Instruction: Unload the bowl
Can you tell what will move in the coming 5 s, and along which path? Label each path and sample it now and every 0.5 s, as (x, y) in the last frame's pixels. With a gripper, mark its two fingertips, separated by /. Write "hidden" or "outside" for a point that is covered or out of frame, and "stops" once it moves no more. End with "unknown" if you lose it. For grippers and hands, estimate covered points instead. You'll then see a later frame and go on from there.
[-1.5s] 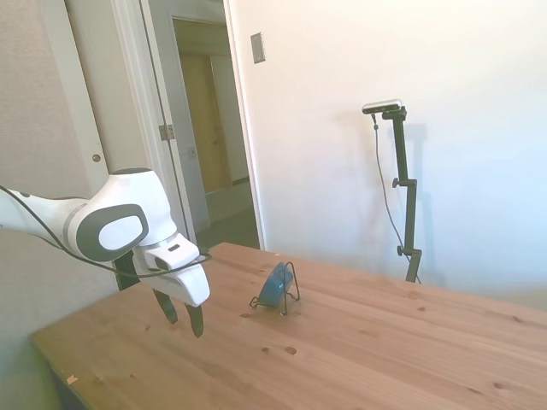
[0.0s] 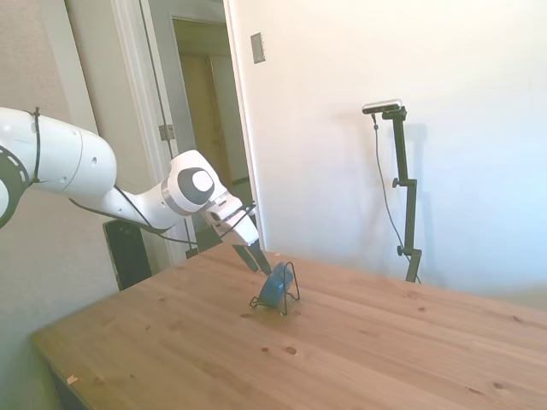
blue bowl: (275, 285) (275, 285) (275, 285) (275, 285) (273, 286) (267, 278) (247, 291) (227, 304) (208, 317) (215, 325) (217, 326)
gripper: (268, 271)/(256, 268) (277, 283)/(267, 279) (283, 282)/(272, 279) (281, 282)/(273, 280) (278, 281)/(275, 280) (274, 277)/(274, 277) (239, 274)/(239, 274) (219, 310)/(219, 310) (219, 329)/(219, 329) (227, 338)/(227, 338) (229, 341)/(227, 337)

